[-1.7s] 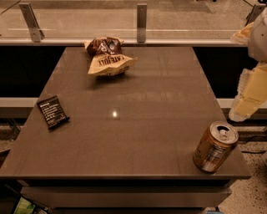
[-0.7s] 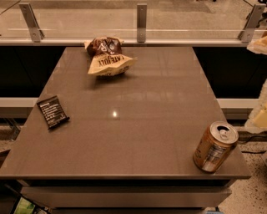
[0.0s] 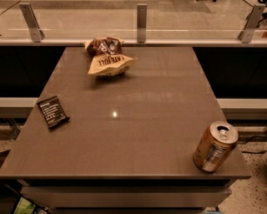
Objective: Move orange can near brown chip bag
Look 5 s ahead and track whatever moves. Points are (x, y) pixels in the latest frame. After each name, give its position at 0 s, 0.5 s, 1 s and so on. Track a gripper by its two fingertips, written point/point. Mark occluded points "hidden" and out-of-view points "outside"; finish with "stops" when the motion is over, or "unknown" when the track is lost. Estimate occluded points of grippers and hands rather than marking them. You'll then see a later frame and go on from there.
robot gripper: outside outside outside (257, 171)/(265, 98) (255, 171)/(265, 100) (248, 170)/(265, 104) (239, 171)/(265, 107) (229, 173)/(265, 109) (217, 177)/(252, 111) (208, 181)/(238, 113) (202, 178)/(228, 116)

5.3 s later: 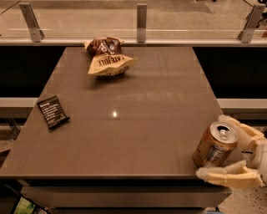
orange soda can: (215, 147) (213, 149) (212, 149) (209, 146) (206, 134) (202, 117) (199, 100) (194, 87) (189, 76) (183, 66) (176, 59)
robot gripper: (198, 173)/(221, 119) (198, 159)/(212, 124) (197, 152)/(208, 126) (194, 150)/(205, 124) (191, 137)/(201, 113) (188, 120)/(197, 97) (185, 103)/(193, 81) (180, 89)/(188, 67) (176, 77)/(184, 57) (171, 67)/(178, 48) (164, 59)/(171, 42)

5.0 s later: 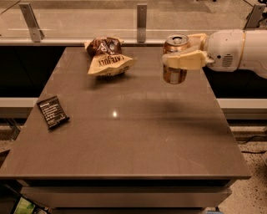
orange soda can: (176, 59) (170, 53) (166, 50) (164, 49) (162, 47) (161, 45) (160, 45) (154, 45) (148, 45) (147, 48) (147, 52)
robot gripper: (164, 59)/(171, 42) (158, 52)/(165, 38) (154, 49)/(161, 35) (152, 48)/(159, 34) (151, 45)/(157, 32) (150, 43)/(156, 31) (149, 43)/(155, 32) (143, 43)/(150, 33) (138, 43)/(144, 33) (137, 47)/(143, 36) (136, 50)/(142, 40)

